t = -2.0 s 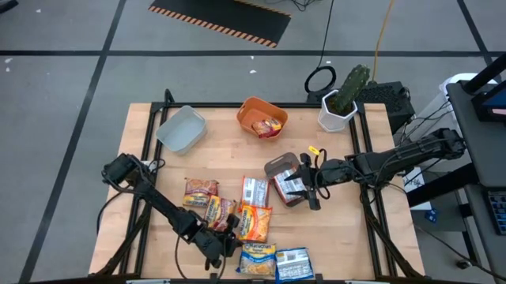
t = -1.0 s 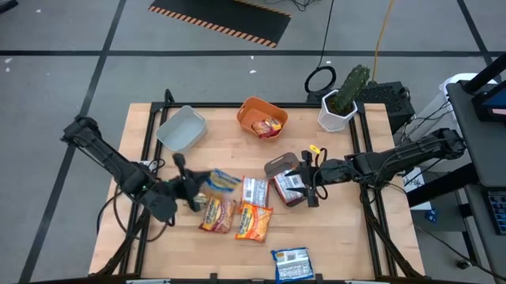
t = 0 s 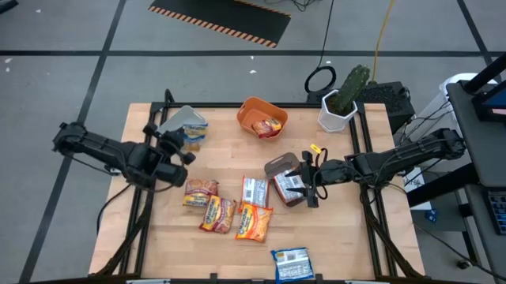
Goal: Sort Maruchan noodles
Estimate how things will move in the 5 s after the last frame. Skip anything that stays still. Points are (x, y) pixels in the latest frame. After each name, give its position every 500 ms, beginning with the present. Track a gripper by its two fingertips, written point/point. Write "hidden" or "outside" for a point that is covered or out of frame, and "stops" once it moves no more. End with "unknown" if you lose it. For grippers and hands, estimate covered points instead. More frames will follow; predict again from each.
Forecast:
blue and yellow noodle packet: (193, 136) (183, 127) (180, 128) (180, 131) (181, 132) (183, 131) stops
robot's left gripper: (184, 127)/(184, 127) (174, 119)/(174, 119) (173, 118)/(173, 118) (174, 120)/(174, 120) (176, 125)/(179, 127) (175, 129)/(178, 131) (187, 131)/(190, 134) (214, 146)/(216, 150) stops
robot's right gripper: (286, 188)/(285, 176) (286, 188)/(285, 176) (286, 187)/(285, 174) (286, 187)/(285, 174) (286, 187)/(285, 175) (286, 187)/(285, 175) (287, 187)/(286, 176) (281, 188)/(281, 176) (259, 212)/(259, 199) (262, 225)/(259, 214) (271, 214)/(269, 203)

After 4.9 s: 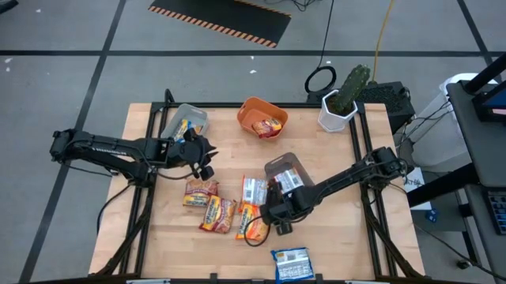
orange and yellow noodle packet: (254, 222) (252, 225) (247, 228) (254, 212) (263, 193) (274, 182) (286, 181) (286, 190) (289, 192) (286, 186) (287, 183)
robot's left gripper: (216, 148)/(218, 152) (219, 146)/(221, 151) (219, 144)/(221, 148) (219, 143)/(221, 147) (219, 152)/(221, 156) (218, 163)/(220, 167) (218, 167)/(219, 171) stops
robot's right gripper: (271, 215)/(269, 204) (267, 218)/(265, 209) (264, 219)/(264, 219) (259, 204)/(259, 204) (272, 176)/(272, 176) (285, 171)/(285, 171) (297, 169)/(297, 169) (297, 175)/(297, 175) (302, 178)/(302, 178) (294, 165)/(295, 161) (287, 166)/(289, 160)

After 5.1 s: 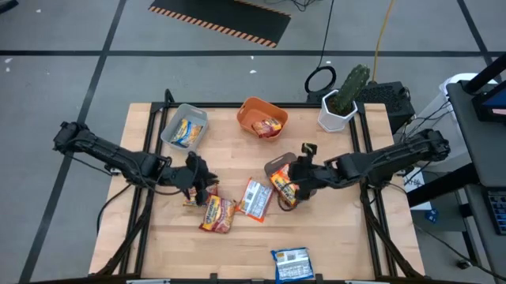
dark red noodle packet: (218, 214) (218, 214) (218, 214) (218, 214) (218, 214) (219, 214) (221, 212) (223, 210) (225, 207) (228, 203) (230, 198)
robot's left gripper: (218, 177)/(219, 181) (214, 211)/(213, 216) (206, 236)/(205, 241) (195, 233)/(196, 237) (199, 228)/(200, 232) (202, 225)/(205, 235) (204, 221)/(207, 230) (206, 221)/(208, 227) (210, 216)/(212, 221) (212, 210)/(217, 218) (215, 205)/(219, 211)
robot's right gripper: (288, 170)/(289, 164) (295, 185)/(295, 178) (295, 188)/(297, 181) (290, 196)/(291, 189) stops

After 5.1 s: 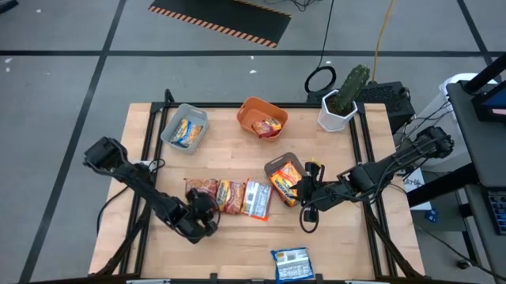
dark red noodle packet: (230, 197) (233, 197) (237, 196) (245, 197) (253, 199) (252, 203) (250, 207) (246, 212) (247, 204) (249, 199) (250, 195)
robot's left gripper: (216, 206)/(218, 210) (223, 207)/(223, 207) (234, 201)/(234, 201) (246, 188)/(246, 188) (247, 197)/(247, 198) (246, 199)/(246, 199) (244, 203)/(244, 203) (241, 207)/(241, 207) (241, 202)/(241, 202) (244, 194)/(244, 194) (244, 194)/(244, 194)
robot's right gripper: (289, 196)/(290, 189) (284, 195)/(284, 188) (274, 193)/(274, 187) (271, 193)/(271, 186) (271, 190)/(271, 183) (265, 187)/(264, 181) (259, 187)/(257, 181) (257, 198)/(253, 184) (253, 204)/(250, 187) (253, 201)/(250, 184) (248, 200)/(245, 189)

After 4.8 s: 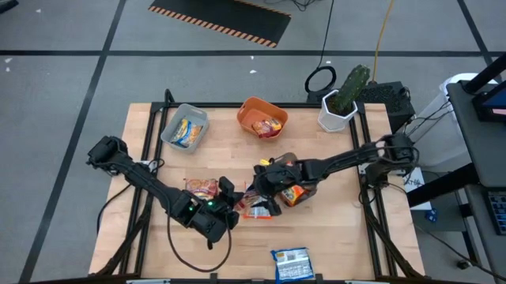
dark red noodle packet: (250, 197) (251, 191) (252, 174) (256, 136) (258, 116) (259, 110) (261, 114) stops
robot's left gripper: (244, 194)/(244, 194) (244, 193)/(244, 194) (234, 162)/(236, 170) (200, 135)/(206, 143) (198, 133)/(203, 141) (200, 143)/(204, 152) (200, 157)/(204, 166) (195, 172)/(199, 182) (177, 190)/(182, 200) (183, 198)/(188, 208) (195, 196)/(200, 206)
robot's right gripper: (250, 205)/(246, 191) (253, 194)/(250, 187) (257, 175)/(256, 169) (259, 127)/(260, 121) (262, 105)/(264, 99) (264, 113)/(264, 107) (269, 122)/(269, 113) (266, 133)/(267, 124) (278, 186)/(275, 176) (291, 204)/(289, 194) (295, 227)/(292, 217)

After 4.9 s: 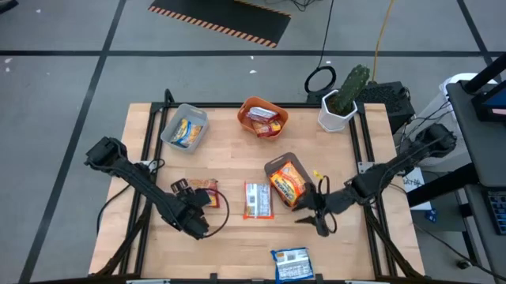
blue noodle packet with white label: (293, 264) (293, 264) (293, 264) (293, 264) (292, 264) (292, 265) (292, 265) (291, 249) (290, 230) (292, 219) (293, 216)
robot's left gripper: (193, 194)/(197, 204) (198, 199)/(202, 210) (198, 205)/(202, 215) (201, 207)/(205, 217) (204, 208)/(208, 219) (205, 208)/(209, 219) (208, 209)/(212, 219) (228, 208)/(231, 220) (260, 207)/(262, 219) (272, 202)/(277, 223) (276, 205)/(281, 225)
robot's right gripper: (294, 221)/(292, 211) (301, 251)/(298, 240) (312, 251)/(309, 241) (310, 252)/(306, 243) (312, 251)/(308, 244) (308, 254)/(304, 247) (306, 251)/(305, 250) (299, 236)/(299, 236) (298, 213)/(298, 213) (297, 207)/(297, 207) (295, 201)/(295, 201)

